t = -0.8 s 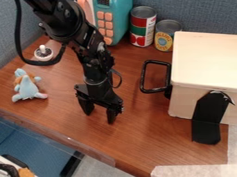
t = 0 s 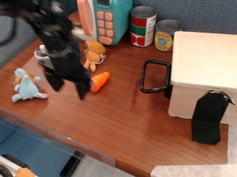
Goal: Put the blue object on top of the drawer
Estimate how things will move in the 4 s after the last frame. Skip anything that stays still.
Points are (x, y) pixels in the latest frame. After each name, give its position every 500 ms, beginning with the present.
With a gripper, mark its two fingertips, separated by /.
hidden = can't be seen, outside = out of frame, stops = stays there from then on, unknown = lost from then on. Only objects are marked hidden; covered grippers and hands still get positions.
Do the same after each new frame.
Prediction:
light blue plush toy: (28, 87) (28, 87) (28, 87) (39, 77) (50, 67) (94, 47) (158, 48) (210, 55) (210, 56)
black robot gripper: (57, 91)/(82, 99) (17, 75)/(42, 81) (4, 81)/(27, 88) (20, 75)/(37, 79) (36, 68)/(47, 71) (82, 47)/(88, 50) (148, 46)/(155, 49) (201, 51)/(209, 55) (202, 52)/(211, 57)

